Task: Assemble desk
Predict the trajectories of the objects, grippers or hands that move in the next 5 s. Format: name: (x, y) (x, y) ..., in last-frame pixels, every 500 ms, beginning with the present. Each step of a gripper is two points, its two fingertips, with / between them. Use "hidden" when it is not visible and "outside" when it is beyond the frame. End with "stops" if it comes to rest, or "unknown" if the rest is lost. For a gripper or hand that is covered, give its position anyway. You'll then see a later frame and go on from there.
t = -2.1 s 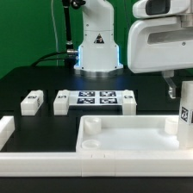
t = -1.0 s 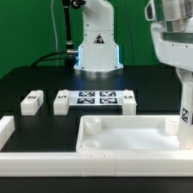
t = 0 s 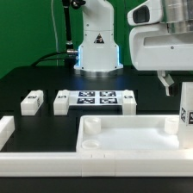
white square tabletop: (135, 136) (135, 136) (135, 136) (135, 136) (135, 136) (135, 136) (135, 136) (133, 135) (130, 133) stops
white tagged desk leg: (189, 116) (189, 116) (189, 116) (189, 116) (190, 116) (189, 116) (189, 116) (186, 116) (182, 116) (182, 115) (184, 114)
gripper: (177, 96)/outside (176, 100)/outside (182, 99)/outside (189, 97)/outside (191, 96)/outside (185, 96)/outside (174, 99)/outside (184, 100)/outside (174, 100)/outside (178, 86)/outside (172, 69)/outside

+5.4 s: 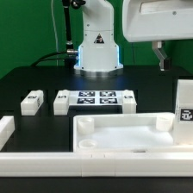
white tagged desk leg: (129, 102) (129, 102) (129, 102) (129, 102) (129, 102) (129, 102) (129, 102) (129, 102) (128, 102) (127, 98) (121, 83)
gripper: (172, 70)/outside (171, 68)/outside (165, 78)/outside (138, 93)/(170, 90) (117, 96)/(146, 93) (117, 98)/(145, 96) (116, 101)/(144, 100) (115, 105)/(142, 106) (122, 106)/(134, 106) (122, 104)/(134, 104) (112, 75)/(125, 75)

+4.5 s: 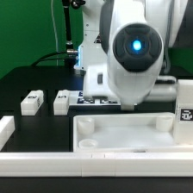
white tagged desk leg: (127, 98) (121, 83) (112, 74) (99, 68) (86, 64) (79, 73) (79, 81) (85, 95) (87, 107) (86, 111) (85, 112)
gripper: (122, 104)/(134, 104) (112, 75)/(125, 75) (100, 65)/(115, 63) (93, 68)/(109, 66) (74, 56)/(92, 53) (74, 59)/(92, 59) (68, 61)/(87, 62) (76, 76)/(95, 77) (78, 88)/(96, 89) (77, 98)/(95, 99) (70, 98)/(102, 100)

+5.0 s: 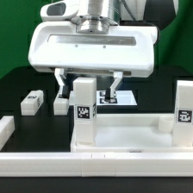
white tagged desk leg: (184, 113) (184, 113) (184, 113) (184, 113) (185, 113) (186, 113) (187, 112) (188, 112) stops
white tagged desk leg: (85, 112) (85, 112) (85, 112) (85, 112) (86, 112) (87, 113) (92, 114) (93, 115) (92, 115) stops
gripper: (70, 98)/(102, 100) (66, 97)/(106, 100) (62, 88)/(104, 89) (72, 98)/(113, 95) (65, 95)/(105, 93) (76, 95)/(93, 95) (84, 95)/(91, 98) (94, 95)/(91, 100) (90, 89)/(107, 96) (76, 96)/(111, 97) (77, 100)/(101, 101)

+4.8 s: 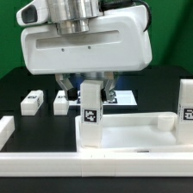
white tagged desk leg: (188, 112) (190, 114) (191, 116) stops
gripper: (72, 100)/(107, 101) (82, 99)/(94, 101) (93, 99)/(90, 104) (96, 97)/(104, 106) (89, 100)/(115, 104) (77, 100)/(108, 100) (81, 100)/(94, 102) (92, 99)/(87, 104) (93, 98)/(98, 104) (86, 99)/(112, 103) (74, 100)/(108, 100)

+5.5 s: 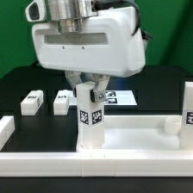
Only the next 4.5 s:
gripper: (83, 98)/(96, 101) (92, 98)/(90, 103) (93, 97)/(88, 103) (96, 97)/(86, 104) (114, 71)/(102, 79) (116, 73)/(104, 81) (135, 70)/(133, 79) (137, 74)/(136, 84) (134, 104)/(135, 116) (139, 120)/(141, 132)

